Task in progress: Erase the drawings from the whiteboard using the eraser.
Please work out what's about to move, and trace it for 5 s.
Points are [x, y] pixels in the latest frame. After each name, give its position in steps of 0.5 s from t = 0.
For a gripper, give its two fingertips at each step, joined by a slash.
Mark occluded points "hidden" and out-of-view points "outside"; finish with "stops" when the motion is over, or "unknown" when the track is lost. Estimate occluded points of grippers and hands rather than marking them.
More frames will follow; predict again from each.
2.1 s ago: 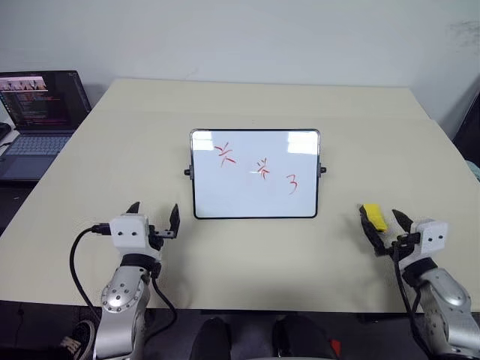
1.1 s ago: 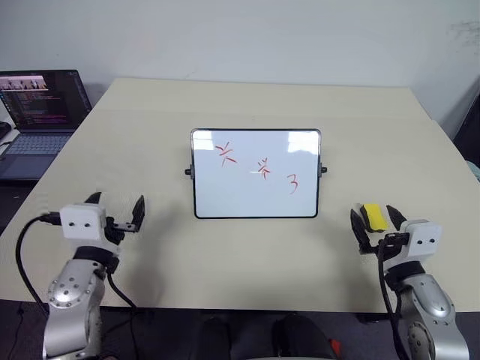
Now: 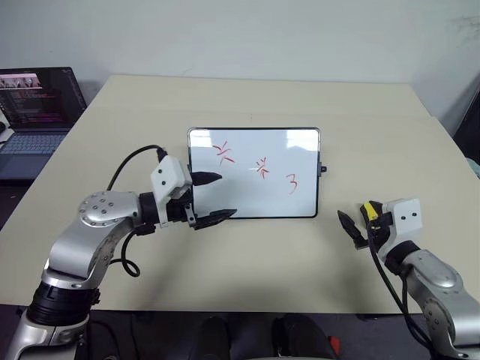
yellow eraser: [373, 218] [373, 218] [373, 218] [375, 216] [344, 201] [292, 177] [239, 153] [230, 151] [232, 147] [229, 143] [224, 147]
left gripper: [222, 177]/[237, 210] [242, 181]/[251, 218] [246, 183]/[254, 221] [245, 184]/[254, 222] [230, 179]/[243, 212] [206, 169]/[226, 195] [182, 159]/[209, 178] [185, 159]/[213, 178] [188, 160]/[215, 180] [190, 162]/[216, 182] [192, 163]/[217, 183]
right gripper: [337, 210]/[369, 201] [352, 206]/[382, 202] [356, 207]/[383, 204] [360, 207]/[380, 203] [331, 195]/[346, 188] [280, 175]/[292, 164] [229, 155]/[238, 141] [220, 155]/[228, 139] [222, 152]/[228, 135] [220, 148]/[224, 132] [214, 153]/[217, 137]

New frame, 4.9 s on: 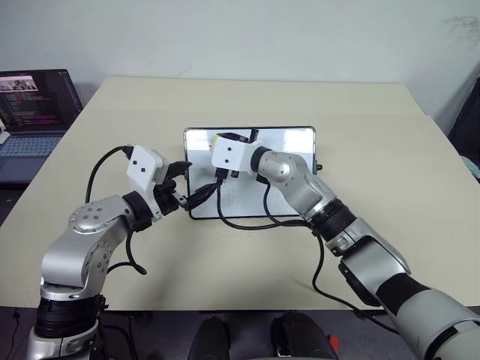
yellow eraser: [225, 143] [217, 161] [225, 145] [237, 148] [234, 163] [236, 163] [229, 162] [219, 147] [222, 149] [227, 143] [232, 142]
left gripper: [192, 164]/[217, 183] [193, 163]/[216, 183] [192, 162]/[218, 182] [192, 162]/[219, 182] [192, 163]/[219, 182] [193, 164]/[219, 184] [190, 161]/[217, 180] [185, 156]/[211, 175] stops
right gripper: [215, 149]/[218, 133] [208, 166]/[213, 151] [216, 151]/[221, 134] [227, 154]/[233, 138] [224, 169]/[228, 152] [226, 169]/[231, 152] [217, 168]/[224, 151] [209, 151]/[217, 135] [211, 152]/[219, 137] [217, 147]/[225, 131] [221, 146]/[229, 130]

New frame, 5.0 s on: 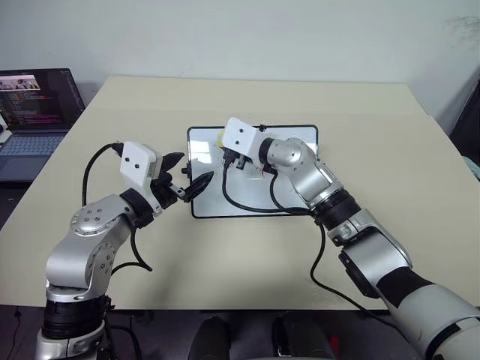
yellow eraser: [232, 142] [234, 157] [232, 147] [235, 159] [237, 169] [230, 166] [223, 162] [221, 157] [225, 136] [231, 131] [247, 140]
left gripper: [185, 154]/[214, 172] [184, 154]/[213, 172] [183, 155]/[212, 172] [180, 155]/[210, 172] [178, 155]/[208, 172] [174, 151]/[205, 167] [170, 147]/[202, 163] [169, 146]/[201, 161] [172, 148]/[203, 163] [178, 153]/[207, 170] [194, 170]/[217, 192]
right gripper: [221, 146]/[229, 130] [224, 161]/[231, 145] [221, 151]/[229, 135] [223, 164]/[231, 148] [224, 174]/[233, 157] [218, 171]/[226, 154] [212, 167]/[219, 151] [210, 162]/[217, 146] [213, 140]/[222, 124] [219, 135]/[230, 118] [235, 143]/[247, 127]

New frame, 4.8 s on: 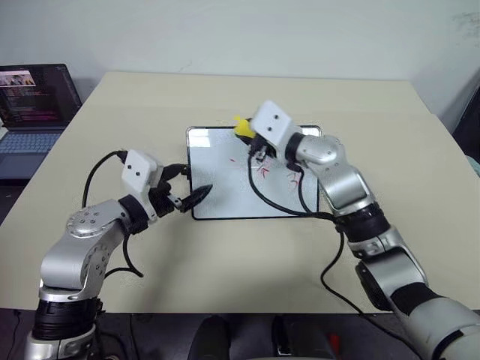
yellow eraser: [247, 131] [247, 154] [241, 170] [242, 150] [238, 164] [237, 176] [266, 185] [296, 193] [300, 198] [283, 183] [268, 162]
left gripper: [187, 166]/[212, 185] [204, 176]/[225, 201] [192, 164]/[217, 184] [191, 164]/[216, 184] [191, 164]/[216, 184] [191, 164]/[216, 184] [198, 168]/[223, 188] [205, 172]/[229, 193] [211, 175]/[235, 196] [215, 178]/[238, 199] [220, 179]/[242, 202]
right gripper: [235, 134]/[248, 119] [235, 155]/[245, 140] [229, 174]/[238, 158] [231, 152]/[241, 137] [227, 167]/[235, 151] [226, 181]/[233, 165] [252, 186]/[262, 172] [279, 191]/[291, 180] [283, 196]/[295, 184] [267, 182]/[279, 170] [255, 163]/[265, 150]

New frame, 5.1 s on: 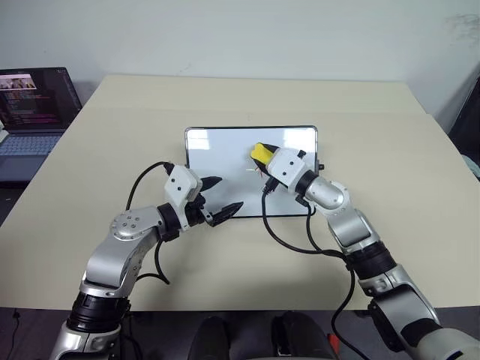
yellow eraser: [265, 157] [267, 167] [274, 156] [274, 174] [275, 160] [271, 182] [280, 169] [295, 191] [306, 200] [295, 173] [297, 183]
left gripper: [222, 178]/[244, 202] [222, 175]/[243, 199] [222, 174]/[243, 198] [219, 175]/[241, 197] [217, 178]/[239, 200] [217, 178]/[239, 200] [219, 178]/[241, 200] [233, 186]/[253, 211] [245, 191]/[263, 220] stops
right gripper: [253, 157]/[263, 144] [255, 170]/[264, 155] [263, 159]/[270, 144] [263, 178]/[267, 163] [263, 163]/[269, 148] [259, 187]/[263, 172] [265, 171]/[275, 157] [281, 193]/[290, 180] [293, 202]/[301, 188] [283, 175]/[291, 160] [284, 186]/[291, 171]

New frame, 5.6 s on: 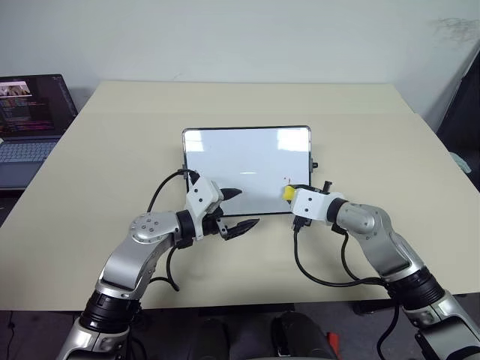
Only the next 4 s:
yellow eraser: [298, 196] [299, 179] [298, 191] [293, 168] [289, 185] [293, 183] [292, 171] [276, 193] [296, 189]
left gripper: [241, 191]/[259, 219] [235, 189]/[252, 216] [231, 187]/[248, 214] [229, 187]/[247, 213] [229, 187]/[247, 214] [228, 186]/[247, 212] [228, 187]/[246, 214] [228, 187]/[246, 214] [244, 184]/[260, 215]
right gripper: [287, 200]/[291, 185] [288, 183]/[294, 168] [287, 195]/[292, 180] [282, 171]/[288, 156] [278, 188]/[283, 174] [282, 187]/[289, 173] [281, 175]/[287, 160] [264, 197]/[268, 182] [284, 190]/[295, 177]

